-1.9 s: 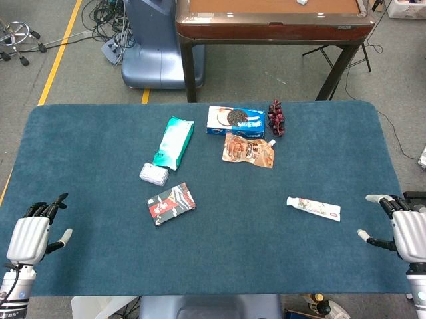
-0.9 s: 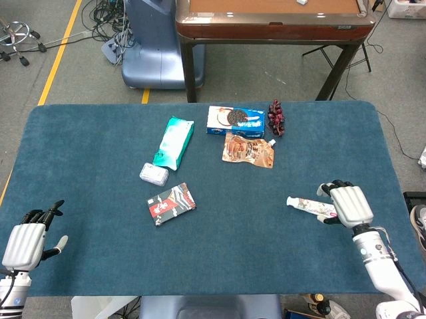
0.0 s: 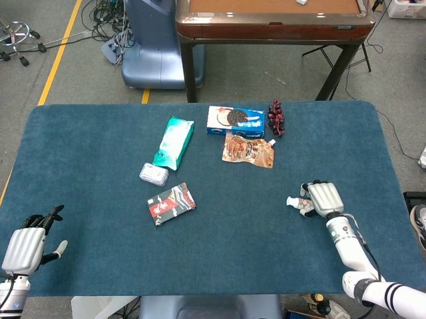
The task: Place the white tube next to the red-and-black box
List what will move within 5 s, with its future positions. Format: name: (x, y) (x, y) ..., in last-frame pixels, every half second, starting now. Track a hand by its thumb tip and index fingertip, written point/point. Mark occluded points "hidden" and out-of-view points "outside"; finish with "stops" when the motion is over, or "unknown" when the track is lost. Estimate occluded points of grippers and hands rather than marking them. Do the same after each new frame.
white tube: (313, 208) (315, 209) (313, 212) (302, 212) (282, 201) (263, 195) (248, 198) (239, 202) (236, 204) stops
left robot hand: (66, 241)/(64, 205) (65, 243)/(63, 207) (66, 243)/(64, 208) (71, 237)/(73, 203) (100, 226)/(114, 195) (135, 223)/(159, 195) (164, 228)/(194, 204) (180, 231)/(212, 209) (184, 231)/(216, 210) (180, 230)/(211, 211) (180, 229)/(210, 210)
right robot hand: (301, 211)/(302, 194) (302, 213)/(304, 198) (302, 215)/(303, 202) (292, 212)/(292, 200) (273, 205)/(268, 192) (252, 202)/(244, 190) (237, 206)/(227, 194) (229, 209)/(219, 197) (225, 213)/(216, 200) stops

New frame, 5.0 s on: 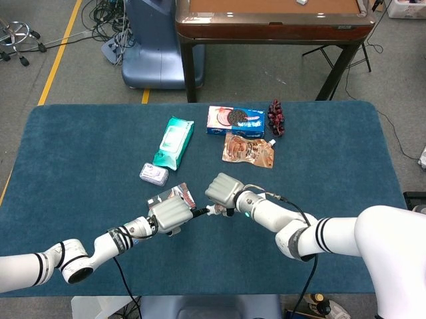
white tube: (236, 205) (235, 205) (233, 205) (231, 206) (228, 207) (231, 203) (243, 200) (242, 209) (228, 211) stops
left robot hand: (180, 229)/(210, 210) (180, 229)/(209, 211) (180, 230)/(210, 211) (180, 230)/(210, 212) (178, 231)/(206, 212) (174, 228)/(202, 208) (167, 224)/(194, 203) (162, 225)/(188, 203) (160, 225)/(186, 202) (135, 211)/(152, 183) (101, 205)/(108, 173)
right robot hand: (224, 213)/(215, 200) (223, 213)/(214, 200) (222, 212)/(214, 199) (222, 212)/(214, 199) (224, 211)/(215, 197) (231, 208)/(220, 194) (245, 204)/(232, 189) (242, 213)/(228, 199) (242, 215)/(222, 193) (268, 200)/(251, 162) (304, 196)/(295, 151)

